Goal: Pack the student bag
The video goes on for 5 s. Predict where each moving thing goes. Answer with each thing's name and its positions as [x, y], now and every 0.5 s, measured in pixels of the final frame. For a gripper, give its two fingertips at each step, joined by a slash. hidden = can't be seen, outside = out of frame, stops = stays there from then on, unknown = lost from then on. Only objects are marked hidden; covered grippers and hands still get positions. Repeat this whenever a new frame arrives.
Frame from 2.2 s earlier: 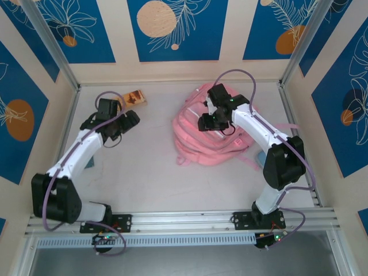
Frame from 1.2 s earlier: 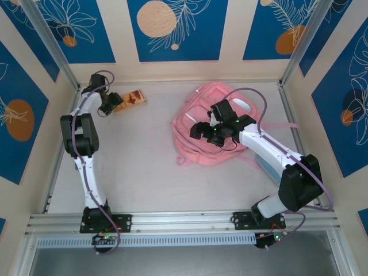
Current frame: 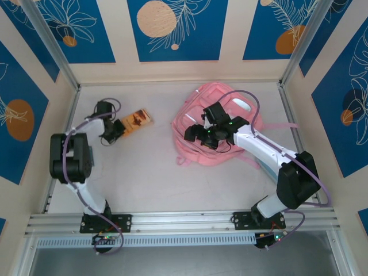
orange paperback book: [134, 123] [141, 138] [147, 154] [148, 157] [148, 157] [152, 162] [156, 167] [160, 172] stops
robot's left gripper: [122, 135]/[122, 135] [131, 167]/[135, 165] [124, 149]/[140, 143] [130, 145]/[148, 142] [132, 150]/[150, 148] [134, 159]/[151, 157] [141, 174]/[152, 172] [145, 180]/[157, 178] [147, 175]/[155, 174] [146, 177]/[154, 176] [148, 177]/[153, 176]
robot's right gripper: [187, 139]/[201, 144] [182, 144]/[197, 148] [178, 148]/[194, 151] [178, 147]/[196, 151] [179, 148]/[197, 151] [180, 148]/[197, 151] [181, 151]/[197, 154] [175, 172]/[188, 174] [170, 174]/[181, 176] [175, 178]/[183, 179] [170, 171]/[181, 172]

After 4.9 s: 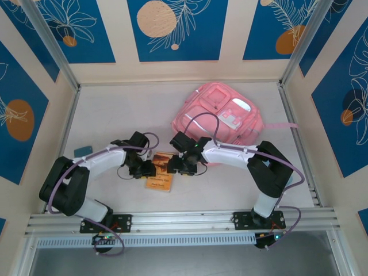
orange paperback book: [161, 171] [161, 171] [161, 171] [161, 164] [161, 156] [161, 148] [159, 146] [162, 128] [163, 124] [166, 120] [170, 117]
robot's left gripper: [148, 177]/[153, 176] [148, 177]/[153, 176] [149, 177]/[152, 177] [137, 164]/[151, 162] [141, 160]/[155, 151] [151, 157]/[158, 150] [151, 151]/[153, 149] [153, 134]/[154, 132] [154, 128]/[155, 125] [151, 134]/[155, 123] [155, 136]/[161, 121]
robot's right gripper: [171, 172]/[182, 173] [170, 172]/[179, 174] [169, 171]/[173, 172] [170, 166]/[170, 166] [172, 151]/[172, 151] [172, 147]/[172, 147] [174, 144]/[181, 151] [172, 128]/[177, 138] [170, 121]/[171, 126] [177, 120]/[177, 121] [176, 119]/[176, 120]

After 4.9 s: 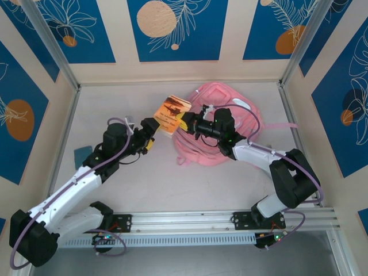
orange paperback book: [171, 116] [169, 119] [167, 121] [157, 129] [140, 136] [136, 139] [141, 139] [148, 139] [157, 138] [174, 136] [188, 133]
pink backpack: [216, 124] [216, 124] [216, 124] [216, 124] [216, 124] [216, 124] [213, 125] [209, 126] [205, 128] [198, 131] [194, 130]
robot's left gripper: [154, 139]/[160, 124] [159, 134]/[164, 122] [159, 130]/[161, 125] [151, 137]/[152, 135] [132, 138]/[135, 137] [129, 144]/[132, 142] [131, 144]/[134, 143] [136, 144]/[139, 143] [145, 142]/[148, 141] [165, 138]/[167, 137] [179, 133]/[181, 131]
robot's right gripper: [178, 118]/[178, 119] [175, 121]/[175, 123] [174, 122]/[175, 123] [181, 127]/[192, 134] [193, 142]/[204, 141] [192, 139]/[202, 134] [200, 139]/[204, 135] [203, 120]/[204, 120] [198, 116]/[199, 116] [192, 113]/[193, 113] [194, 111]/[194, 111]

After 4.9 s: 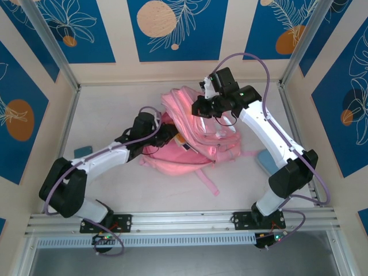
orange paperback book: [186, 133] [196, 131] [198, 131] hidden hidden hidden hidden hidden hidden hidden hidden
pink backpack: [194, 131] [195, 129] [199, 129] [201, 134] [201, 139] [201, 138] [198, 137] [182, 132] [176, 133] stops
robot's left gripper: [177, 133]/[179, 132] [189, 131]/[191, 129] [180, 136]/[189, 127] [149, 141]/[158, 132] [143, 128]/[154, 123] [176, 118]/[183, 117] [173, 133]/[178, 133] [169, 152]/[174, 151] [189, 155]/[197, 154] [159, 148]/[169, 143] [147, 155]/[155, 149]
robot's right gripper: [193, 112]/[193, 112] [196, 109]/[196, 109] [201, 111]/[201, 111] [195, 121]/[196, 121] [195, 145]/[206, 148] [209, 159]/[217, 164] [210, 158]/[217, 162] [205, 131]/[213, 134] [210, 130]/[219, 133] [200, 158]/[210, 162] [204, 155]/[211, 159]

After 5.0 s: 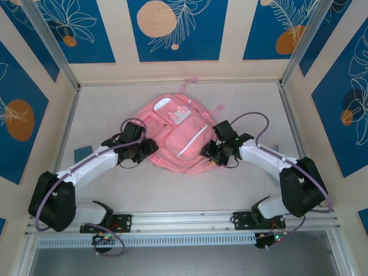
pink backpack: [175, 133] [182, 126] [182, 126] [182, 126] [183, 126] [186, 124] [189, 122] stops
robot's left gripper: [147, 155]/[155, 149] [149, 155]/[157, 149] [160, 148]/[166, 142] [162, 150]/[166, 144] [163, 149]/[166, 145] [171, 138]/[171, 138] [175, 130]/[175, 130] stops
robot's right gripper: [204, 155]/[211, 159] [216, 134]/[224, 138] [203, 132]/[217, 136] [198, 148]/[211, 152] [194, 151]/[207, 155] [186, 161]/[198, 161] [183, 160]/[192, 160] [181, 153]/[188, 153] [183, 151]/[187, 151] [182, 149]/[187, 149] [190, 150]/[190, 150]

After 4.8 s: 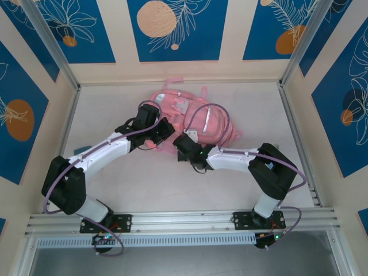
pink backpack: [189, 122] [189, 123] [180, 123] [172, 122] [170, 122] [170, 122] [169, 123] [165, 124] [160, 124] [157, 124] [157, 124]
robot's left gripper: [174, 131]/[174, 131] [172, 134]/[172, 134] [159, 140]/[164, 136] [145, 153]/[152, 145] [155, 152]/[159, 145] [160, 148]/[160, 148] [159, 149]/[159, 149] [140, 153]/[147, 146] [136, 154]/[143, 146] [143, 153]/[147, 148] [143, 151]/[144, 150]
robot's right gripper: [186, 149]/[186, 149] [207, 159]/[207, 159] [193, 162]/[193, 162] [168, 157]/[168, 157] [167, 157]/[167, 157] [170, 158]/[170, 158] [197, 154]/[197, 154] [179, 159]/[179, 159] [154, 156]/[154, 156] [155, 159]/[155, 159] [172, 157]/[172, 157]

